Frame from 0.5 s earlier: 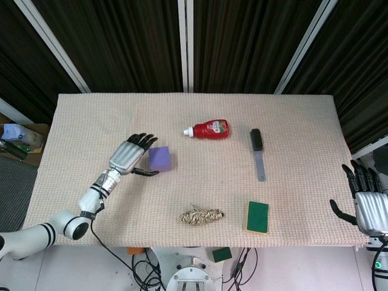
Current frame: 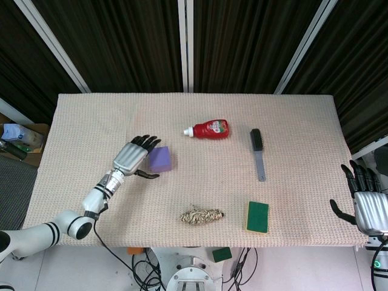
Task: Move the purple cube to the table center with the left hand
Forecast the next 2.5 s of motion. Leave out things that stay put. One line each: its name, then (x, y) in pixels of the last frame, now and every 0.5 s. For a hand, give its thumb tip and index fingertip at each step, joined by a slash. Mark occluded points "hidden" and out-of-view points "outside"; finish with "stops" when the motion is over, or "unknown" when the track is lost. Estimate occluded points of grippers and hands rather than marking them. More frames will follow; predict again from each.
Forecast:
purple cube: (159, 159) (159, 159) (162, 155) (198, 154) (220, 162) (222, 160)
left robot hand: (159, 176)/(161, 141) (156, 175)/(164, 141) (156, 167)/(166, 142) (192, 166)/(204, 141) (213, 173)/(226, 149) (222, 175)/(232, 140)

